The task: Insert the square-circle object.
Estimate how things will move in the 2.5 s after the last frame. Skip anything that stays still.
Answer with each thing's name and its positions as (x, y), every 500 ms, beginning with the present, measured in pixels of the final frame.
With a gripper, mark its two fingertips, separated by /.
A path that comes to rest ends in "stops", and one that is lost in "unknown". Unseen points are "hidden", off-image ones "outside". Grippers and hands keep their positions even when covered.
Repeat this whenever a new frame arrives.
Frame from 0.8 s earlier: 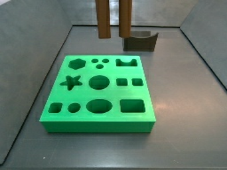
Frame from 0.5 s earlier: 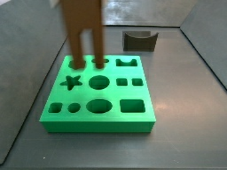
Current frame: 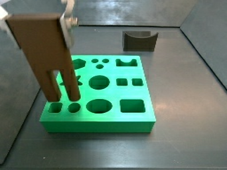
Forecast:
brown two-pronged square-circle peg: (48, 53) (49, 70) (50, 79) (49, 84) (55, 85) (59, 84)
green block with shaped holes: (99, 91) (98, 92) (97, 92) (95, 93) (99, 92) (102, 91)
robot gripper: (19, 48)/(70, 48) (24, 67)/(69, 68) (27, 76)/(70, 77) (28, 82)/(69, 84) (35, 83)/(75, 83) (39, 82)/(79, 82)

